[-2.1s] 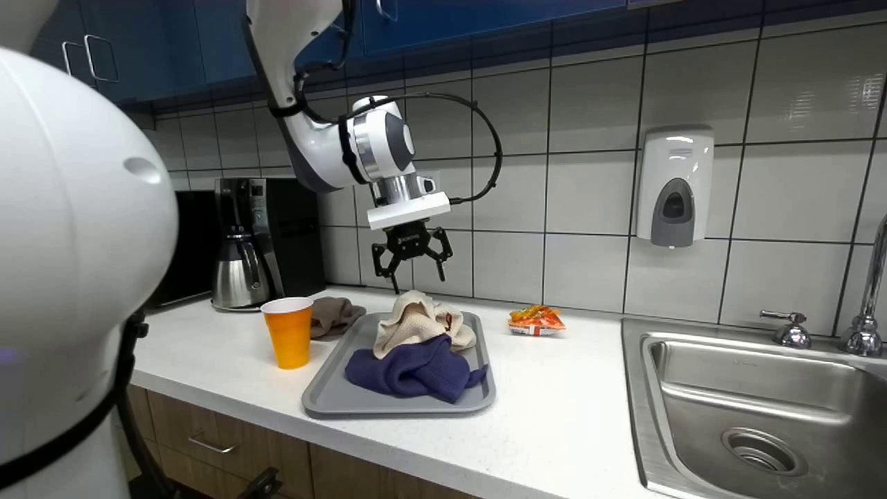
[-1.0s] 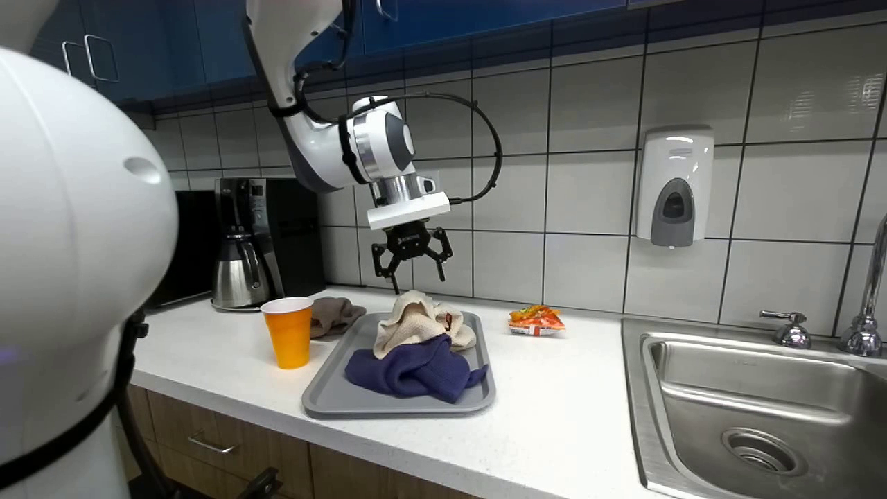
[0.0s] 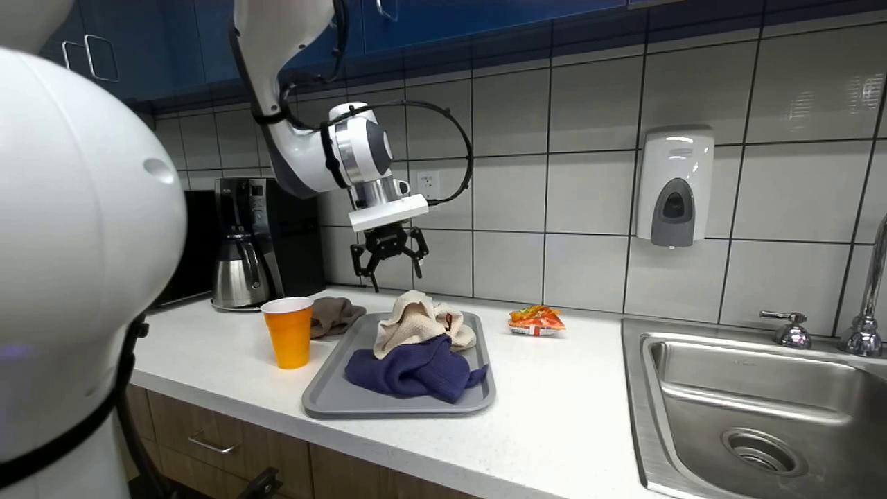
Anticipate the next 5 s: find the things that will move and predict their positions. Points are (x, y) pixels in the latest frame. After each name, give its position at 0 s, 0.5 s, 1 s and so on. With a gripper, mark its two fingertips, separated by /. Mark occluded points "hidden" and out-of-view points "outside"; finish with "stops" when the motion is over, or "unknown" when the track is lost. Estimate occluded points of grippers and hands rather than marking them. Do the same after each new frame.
gripper: (417, 277)/(379, 290) (409, 274)/(373, 288) (402, 277)/(367, 290) (389, 279)/(355, 292) (368, 281)/(334, 293) (356, 287)/(322, 298) (348, 299)/(315, 310) (348, 310)/(315, 321) (346, 311)/(321, 320) (338, 317)/(331, 319) (335, 317)/(332, 318)

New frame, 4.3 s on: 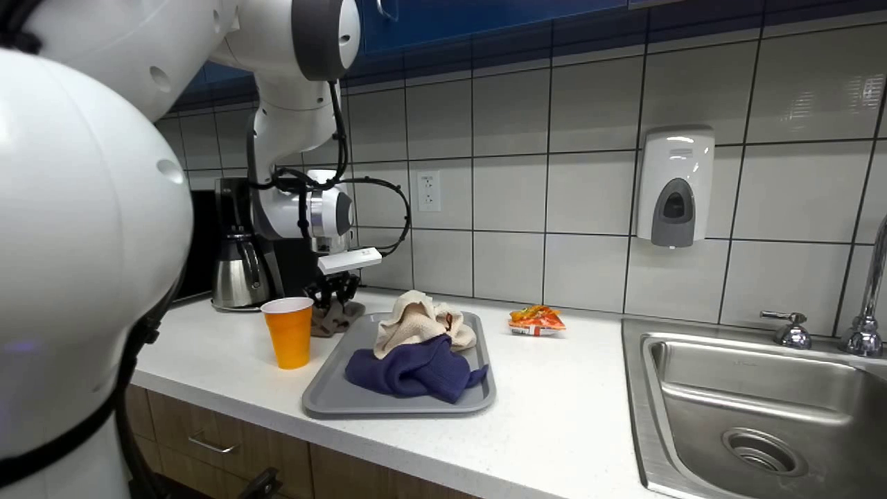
brown cloth: (333, 316) (333, 311) (334, 306) (335, 300) (342, 290) (355, 281) (374, 275) (381, 276) (385, 288) (391, 300) (391, 315)
gripper: (341, 315)/(328, 319) (336, 317)/(332, 319) (334, 311)/(331, 313) (338, 290)/(335, 291) (348, 276)/(345, 278) (361, 268)/(358, 270) (376, 259)/(372, 261) (381, 261)/(378, 263) (386, 276)/(382, 278) (392, 289)/(388, 291) (401, 308)/(397, 310)

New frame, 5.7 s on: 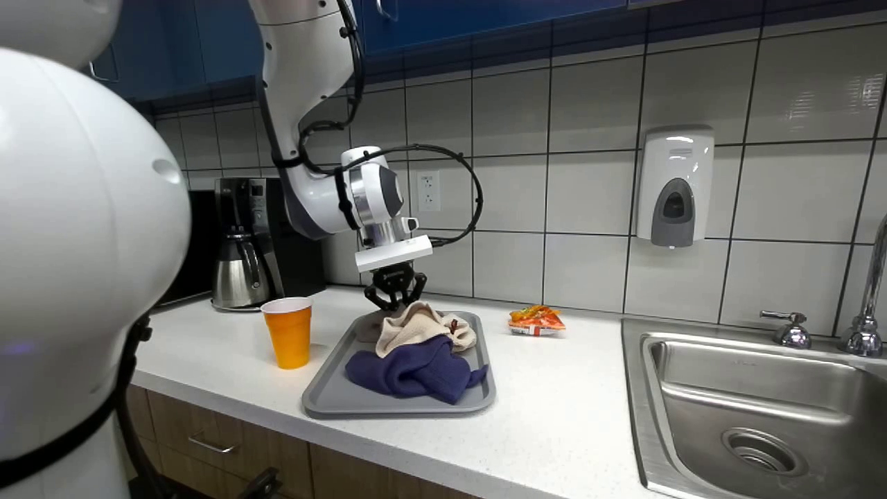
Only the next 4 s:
gripper: (408, 322)/(403, 324) (417, 314)/(390, 323) (420, 291)/(380, 305) (417, 288)/(374, 303) (420, 290)/(372, 305) (427, 301)/(375, 317) (438, 301)/(384, 315) stops

